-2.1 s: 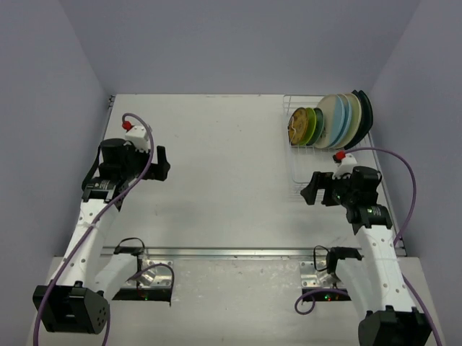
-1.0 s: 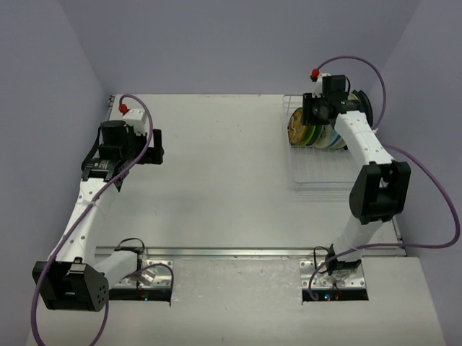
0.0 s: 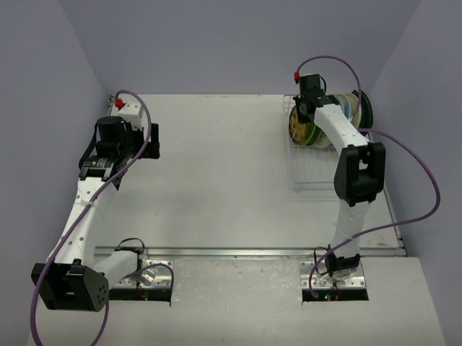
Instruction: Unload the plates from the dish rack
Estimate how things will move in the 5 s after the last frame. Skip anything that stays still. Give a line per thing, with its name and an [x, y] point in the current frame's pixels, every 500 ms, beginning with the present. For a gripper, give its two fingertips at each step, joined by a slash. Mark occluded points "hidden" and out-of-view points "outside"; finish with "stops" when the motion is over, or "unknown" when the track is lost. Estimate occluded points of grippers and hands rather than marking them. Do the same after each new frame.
yellow patterned plate: [299, 124] [305, 90] [248, 142] [237, 153] [235, 143] [234, 127] [237, 118] stops
robot's left gripper: [131, 140]/[158, 145] [138, 132]/[165, 139] [203, 136]/[214, 150] [214, 144]/[221, 151] [218, 147]/[218, 147] [218, 120]/[218, 120] [225, 119]/[225, 119] [228, 118]/[229, 118] [224, 119]/[230, 117] [203, 79]/[213, 80] [196, 93]/[206, 93]
robot's right gripper: [307, 119]/[308, 119] [321, 88]/[321, 88] [267, 132]/[267, 132] [254, 142]/[254, 142] [248, 145]/[257, 138] [293, 126]/[314, 127] [296, 140]/[318, 142] [296, 141]/[317, 144] [302, 140]/[323, 142] [314, 116]/[322, 116] [310, 121]/[317, 120]

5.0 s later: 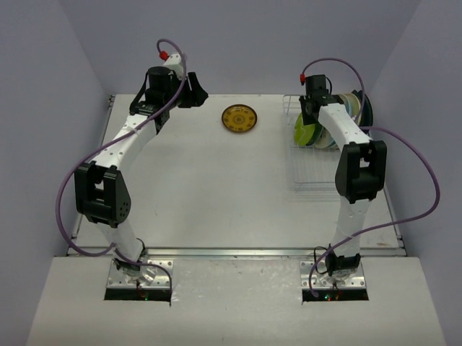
lime green plate: [305, 127] [308, 124] [298, 94] [256, 125] [255, 129] [256, 130] [251, 130] [238, 118] [232, 112] [238, 116] [241, 118]
robot's left gripper: [196, 94]/[206, 94] [196, 95]/[206, 95] [213, 97]/[222, 99] [248, 123]/[250, 124] [239, 121]/[247, 125] [234, 117]/[238, 119] [239, 126]/[239, 126] [223, 112]/[223, 112] [219, 115]/[219, 115] [228, 115]/[232, 112] [210, 102]/[231, 100]
robot's right gripper: [310, 121]/[317, 120] [316, 117]/[316, 117] [315, 82]/[315, 82] [271, 120]/[271, 120] [274, 125]/[274, 125] [270, 125]/[270, 125] [268, 127]/[269, 127] [276, 123]/[297, 125] [284, 125]/[305, 128] [291, 129]/[312, 132] [307, 128]/[326, 129]

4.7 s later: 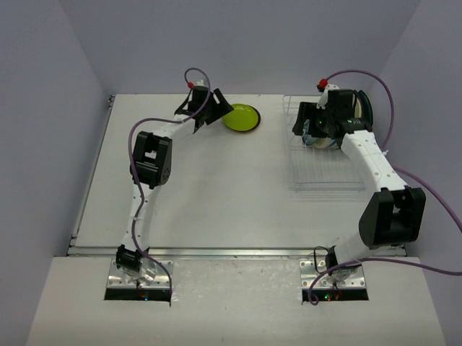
small teal patterned plate: [313, 127] [313, 127] [312, 123] [309, 102] [306, 82] [271, 98] [258, 113] [242, 106] [236, 109] [239, 114] [243, 117]
robot's left gripper: [221, 115]/[233, 109] [209, 87]/[234, 90] [202, 101]/[226, 104] [202, 103]/[226, 105] [215, 99]/[235, 104] [236, 113]/[246, 119] [243, 116]/[244, 116] [231, 109]/[231, 109] [229, 112]/[229, 112] [227, 119]/[237, 116] [217, 100]/[237, 104]
robot's right gripper: [295, 129]/[316, 131] [313, 124]/[327, 123] [316, 116]/[326, 115] [323, 116]/[323, 116] [327, 75]/[327, 75] [284, 91]/[284, 91] [271, 106]/[271, 106] [289, 98]/[311, 101] [303, 106]/[327, 111] [312, 105]/[338, 109] [333, 112]/[347, 112]

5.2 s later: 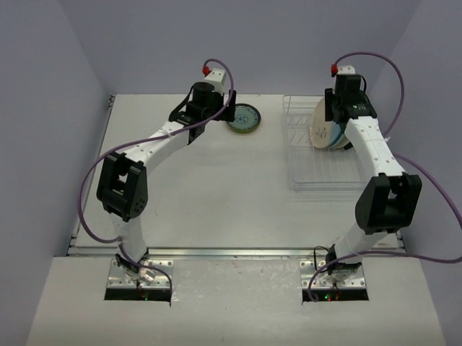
large cream and blue plate: [328, 122] [328, 122] [326, 122] [325, 122] [329, 118] [320, 105] [278, 133] [267, 143] [263, 146] [244, 140] [186, 121]
robot's left gripper: [212, 103]/[233, 109] [206, 114]/[227, 120] [205, 113]/[226, 119] [205, 113]/[227, 118] [205, 112]/[227, 117] [216, 112]/[230, 120] [227, 119]/[233, 130] [232, 130]/[236, 138] [243, 146]/[243, 148] [221, 135]/[221, 135] [167, 113]/[167, 112]
robot's right gripper: [334, 113]/[346, 113] [332, 114]/[344, 113] [334, 117]/[344, 117] [329, 116]/[332, 116] [337, 110]/[339, 110] [333, 97]/[336, 97] [294, 121]/[296, 120] [281, 126]/[282, 125] [278, 126]/[279, 126] [273, 125]/[287, 122] [276, 127]/[293, 128]

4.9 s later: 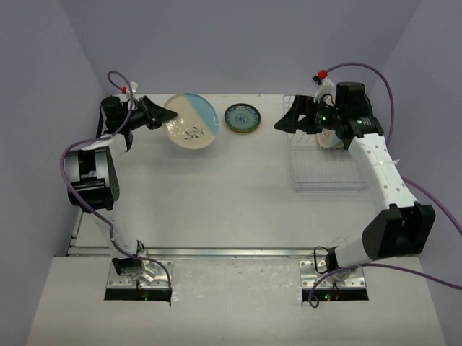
large cream and blue plate: [191, 121] [167, 118] [170, 120] [172, 118] [170, 116] [168, 121] stops
robot's left gripper: [178, 116]/[178, 115] [155, 115]/[156, 114] [158, 118]/[159, 117] [153, 115]/[156, 113] [149, 113]/[155, 110] [147, 119]/[156, 115] [135, 124]/[149, 121] [153, 80]/[172, 86] [154, 96]/[172, 102] [155, 98]/[173, 103] [158, 100]/[176, 105]
robot's right gripper: [276, 126]/[293, 126] [275, 129]/[293, 130] [275, 131]/[292, 132] [275, 131]/[293, 133] [276, 132]/[293, 134] [276, 133]/[294, 134] [282, 131]/[302, 130] [338, 114]/[364, 115] [337, 113]/[359, 114] [334, 115]/[353, 116] [337, 118]/[340, 118]

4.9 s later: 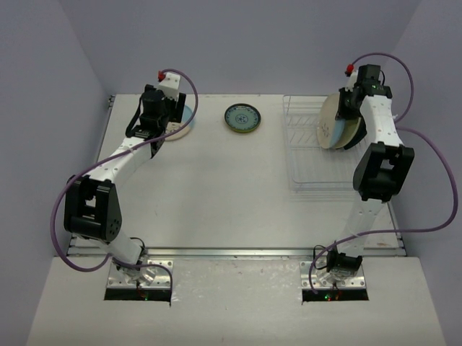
large cream and blue plate: [331, 120] [340, 99] [274, 142] [252, 161] [251, 166] [250, 167] [209, 140] [171, 119] [163, 115] [163, 120] [165, 123]
robot's left gripper: [158, 99]/[176, 105] [161, 98]/[185, 106] [202, 107]/[213, 124] [221, 142]/[223, 159] [229, 158]/[230, 170] [232, 161]/[232, 163] [186, 127]/[187, 128] [153, 105]/[154, 104] [151, 112]/[152, 111] [147, 121]/[150, 118] [142, 122]/[154, 116]
robot's right gripper: [337, 118]/[339, 118] [348, 95]/[350, 95] [281, 118]/[283, 116] [257, 152]/[258, 150] [257, 159]/[258, 157] [255, 161]/[260, 148] [269, 134]/[289, 120] [273, 138]/[293, 127] [274, 141]/[294, 130] [273, 142]/[293, 130] [271, 144]/[291, 133]

